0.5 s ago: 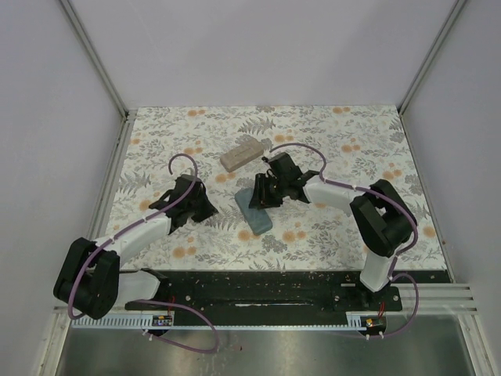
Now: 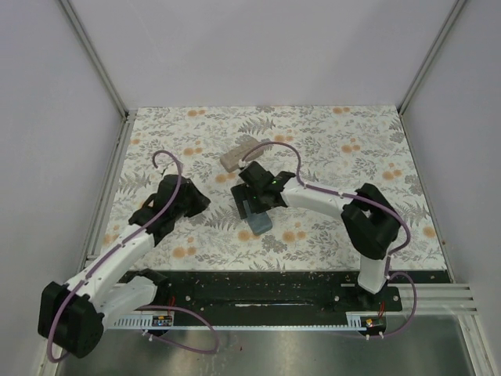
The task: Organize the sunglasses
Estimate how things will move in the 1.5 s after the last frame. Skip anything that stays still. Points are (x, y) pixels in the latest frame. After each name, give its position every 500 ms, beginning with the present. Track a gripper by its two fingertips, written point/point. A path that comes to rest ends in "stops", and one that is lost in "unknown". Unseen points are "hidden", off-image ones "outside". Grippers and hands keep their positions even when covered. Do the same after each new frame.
blue-grey glasses case: (254, 211) (270, 206) (326, 193) (326, 193)
robot's left gripper: (207, 201)/(208, 200) (200, 201)/(203, 199) (196, 203)/(211, 198) (182, 190)/(205, 185)
robot's right gripper: (243, 215)/(266, 206) (258, 214)/(276, 207) (301, 190)/(326, 192) (322, 171)/(348, 176)

